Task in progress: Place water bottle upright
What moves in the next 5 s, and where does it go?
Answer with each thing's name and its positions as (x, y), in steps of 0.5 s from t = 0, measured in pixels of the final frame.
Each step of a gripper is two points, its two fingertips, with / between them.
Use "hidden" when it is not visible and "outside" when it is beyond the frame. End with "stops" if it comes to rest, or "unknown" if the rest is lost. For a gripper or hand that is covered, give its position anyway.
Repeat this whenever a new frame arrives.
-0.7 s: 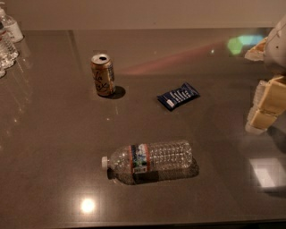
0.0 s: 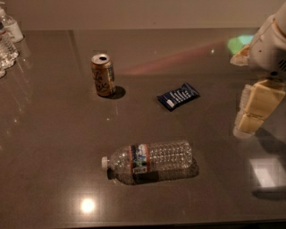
clear plastic water bottle: (149, 158) (149, 158) (149, 158) (149, 158) (149, 158) (149, 158) (149, 158) (149, 158) (152, 153) (157, 140) (162, 120)
robot gripper: (241, 135)/(232, 61) (214, 151)/(203, 76) (187, 167)/(173, 91) (168, 183)/(155, 105) (153, 192)/(144, 116) (146, 196)/(139, 122) (139, 200)/(135, 127) (140, 185)/(138, 143) (144, 172)/(143, 143) (148, 155)/(146, 128) (149, 134)/(151, 105)

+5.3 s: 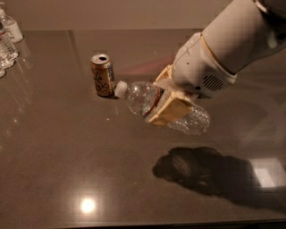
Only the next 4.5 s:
clear plastic water bottle: (164, 107) (176, 96) (185, 86) (195, 84) (209, 87) (217, 96) (218, 101) (217, 106) (217, 111) (217, 112)
robot gripper: (150, 121)/(155, 90) (159, 107)/(167, 79) (167, 94)/(179, 68) (178, 89)/(193, 67) (193, 91)/(207, 72) (202, 97)/(217, 79) (203, 103)/(218, 85) (203, 108)/(218, 89) (203, 112)/(218, 93) (204, 114)/(219, 95)

